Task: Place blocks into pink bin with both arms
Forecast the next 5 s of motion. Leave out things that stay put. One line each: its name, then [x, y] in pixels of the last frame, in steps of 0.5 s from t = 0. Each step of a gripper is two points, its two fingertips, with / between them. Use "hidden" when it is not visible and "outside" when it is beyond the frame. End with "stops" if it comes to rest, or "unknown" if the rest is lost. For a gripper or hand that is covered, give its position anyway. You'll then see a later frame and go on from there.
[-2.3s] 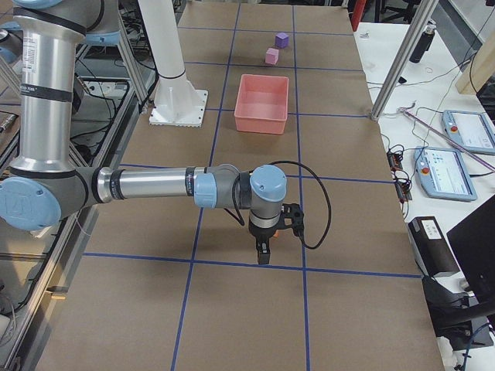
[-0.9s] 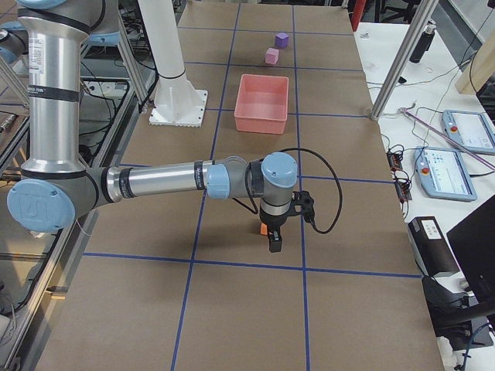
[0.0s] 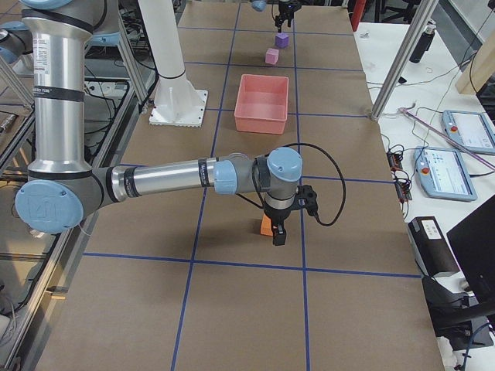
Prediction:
purple block: [282, 40] [282, 40] [282, 40] [283, 39] [288, 35] [277, 60] [265, 85] [256, 103] stops
robot's left gripper: [288, 27]/[279, 32] [287, 32]/[277, 37] [287, 34]/[278, 39] [288, 35]/[283, 37] [291, 30]/[288, 33] [281, 57]/[279, 60] [265, 78]/[263, 81] [267, 72]/[263, 77] [283, 40]/[277, 44] [290, 17]/[283, 22] [291, 16]/[283, 20]
robot's right gripper: [271, 217]/[276, 242] [271, 218]/[276, 242] [271, 218]/[276, 243] [271, 218]/[276, 243] [271, 217]/[276, 242] [270, 209]/[275, 234] [272, 197]/[276, 221] [274, 192]/[276, 214] [279, 201]/[279, 222] [281, 209]/[281, 230] [274, 213]/[274, 234]

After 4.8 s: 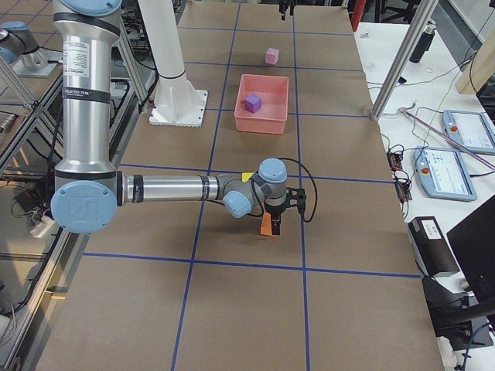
orange block: [270, 225] [275, 204] [281, 182] [285, 154] [281, 116] [270, 108] [265, 117] stops
robot's left gripper: [291, 16]/[283, 20] [291, 15]/[283, 20] [290, 16]/[283, 20] [290, 16]/[283, 21] [290, 18]/[283, 22] [291, 19]/[283, 23] [288, 23]/[282, 29] [281, 31]/[276, 36] [274, 42]/[270, 49] [270, 47]/[267, 55] [270, 50]/[267, 57]
robot's right gripper: [277, 212]/[277, 233] [273, 213]/[272, 232] [277, 192]/[277, 205] [289, 146]/[287, 157] [284, 108]/[280, 118] [272, 95]/[267, 104] [270, 96]/[264, 108] [279, 97]/[275, 110] [291, 110]/[290, 124] [294, 122]/[295, 137] [294, 131]/[297, 146]

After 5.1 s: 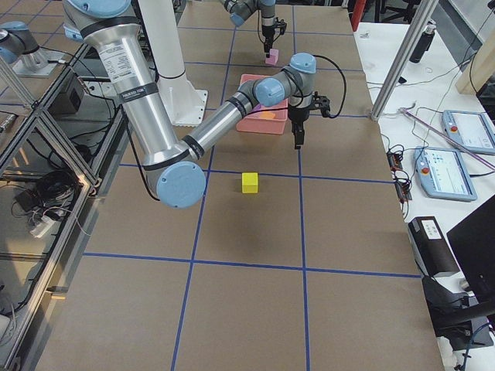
pink block: [271, 56] [273, 54] [273, 53] [267, 69] [273, 91] [275, 97] [275, 97] [275, 97] [275, 97] hidden hidden
yellow block: [250, 182] [250, 182] [250, 182] [250, 182] [250, 182] [250, 182] [250, 182] [250, 182] [250, 182] [261, 153] [265, 132]
robot's left gripper: [270, 51]/[267, 57] [269, 51]/[267, 55] [271, 47]/[269, 52] [264, 63]/[263, 69] [269, 57]/[266, 66] [284, 38]/[278, 46] [288, 28]/[280, 35] stops
robot's right gripper: [294, 133]/[297, 148] [292, 148]/[297, 165] [286, 166]/[291, 184] [286, 165]/[290, 183] [281, 160]/[284, 178] [265, 159]/[268, 177] [256, 163]/[258, 180] [250, 169]/[252, 185] [250, 176]/[252, 191] [257, 158]/[258, 170] [271, 114]/[270, 124]

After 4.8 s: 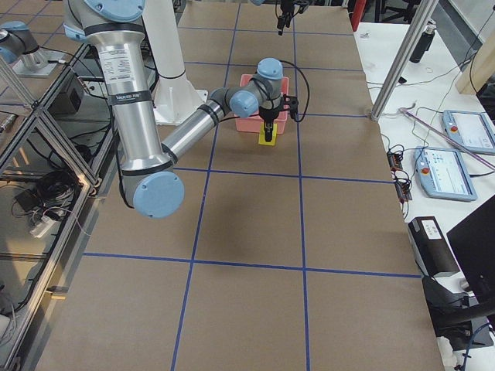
yellow block: [268, 134] [260, 129] [252, 123] [245, 118] stops
robot's left gripper: [286, 28]/[280, 35] [286, 29]/[279, 36] [286, 29]/[279, 36] [286, 29]/[280, 36] [287, 26]/[280, 34] [292, 8]/[286, 16] outside outside outside stops
robot's right gripper: [268, 130]/[268, 141] [267, 100]/[265, 109] [255, 95]/[253, 104] [254, 92]/[250, 105] [272, 100]/[270, 113] [288, 136]/[293, 152] [290, 186]/[299, 208] [278, 223]/[286, 249] [274, 230]/[281, 257] [272, 231]/[279, 258] [269, 234]/[275, 260]

